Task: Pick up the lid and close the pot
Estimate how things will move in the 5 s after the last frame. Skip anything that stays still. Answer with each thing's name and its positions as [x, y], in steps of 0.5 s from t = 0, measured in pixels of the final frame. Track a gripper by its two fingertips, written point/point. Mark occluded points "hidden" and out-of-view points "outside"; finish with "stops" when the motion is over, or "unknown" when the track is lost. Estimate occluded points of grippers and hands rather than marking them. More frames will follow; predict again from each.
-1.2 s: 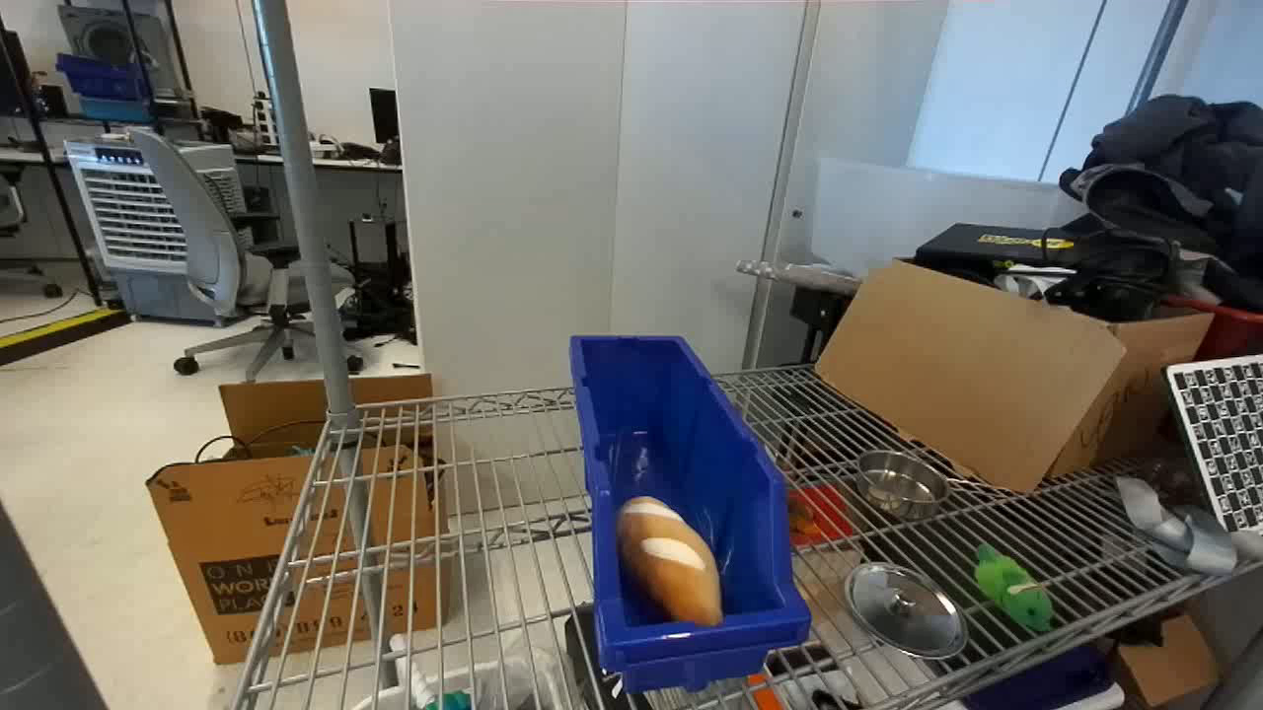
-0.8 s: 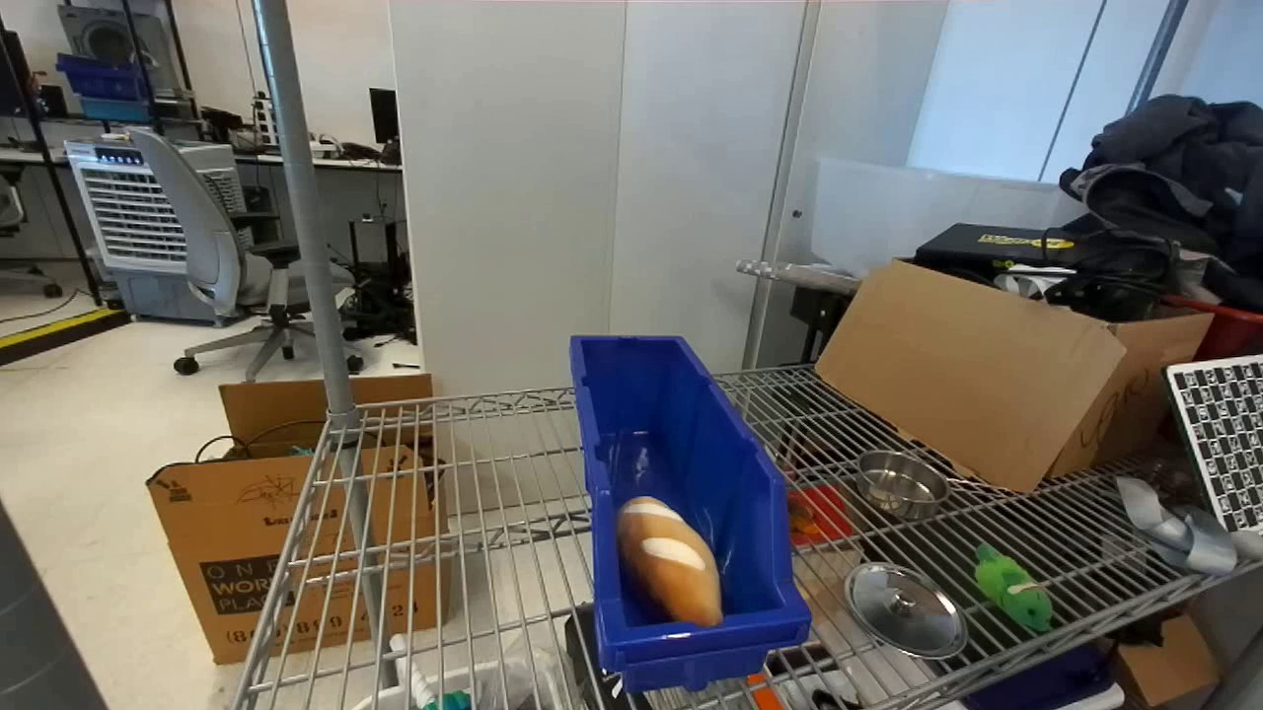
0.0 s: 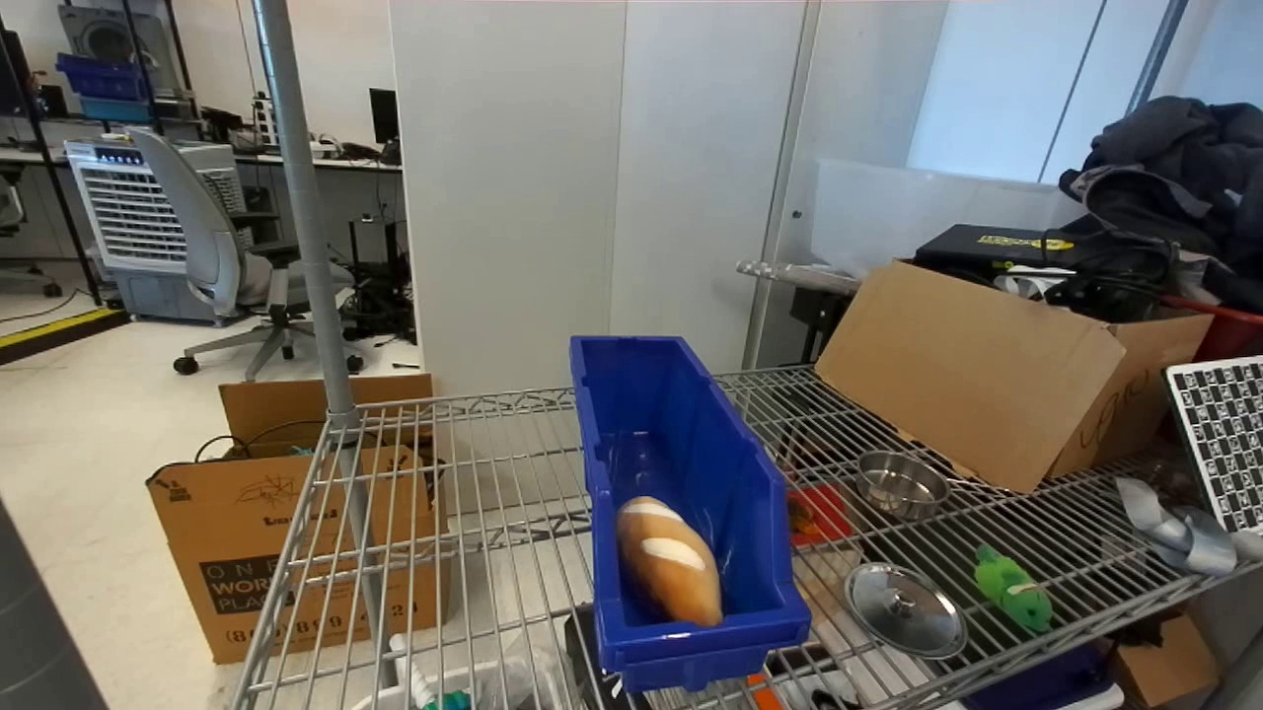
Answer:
round metal pot lid: [906, 609] [906, 609] [906, 609] [906, 609] [906, 609] [916, 551] [927, 484] [929, 452] [918, 460] [907, 466] [897, 469]
gripper: outside [1194, 452]/[1080, 456] [1006, 546]/[910, 564] [959, 564]/[871, 583] [928, 587]/[867, 599] [900, 585]/[881, 587] [915, 485]/[896, 483] [953, 449]/[935, 447] [930, 464]/[913, 462] [914, 455]/[897, 453] [903, 463]/[886, 460]

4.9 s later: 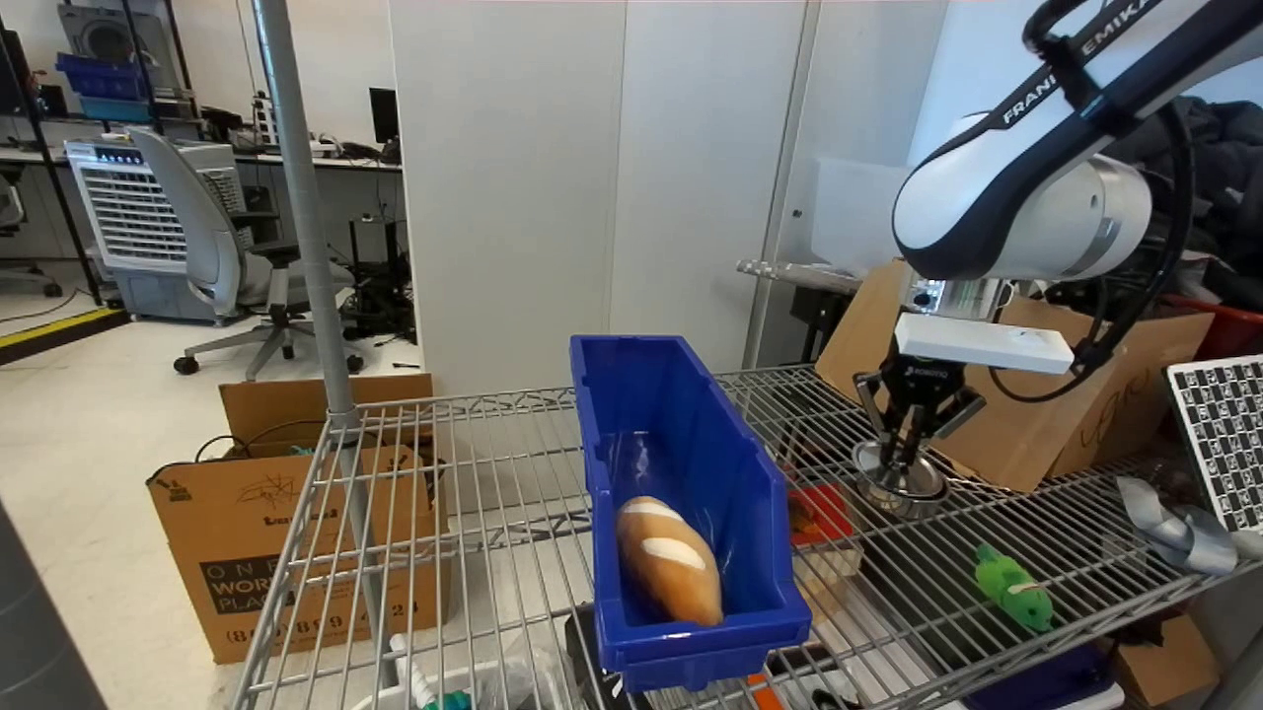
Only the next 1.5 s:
gripper: [905, 462]/[888, 460] [903, 464]/[887, 462] [908, 465]/[881, 461] [925, 437]/[852, 426]

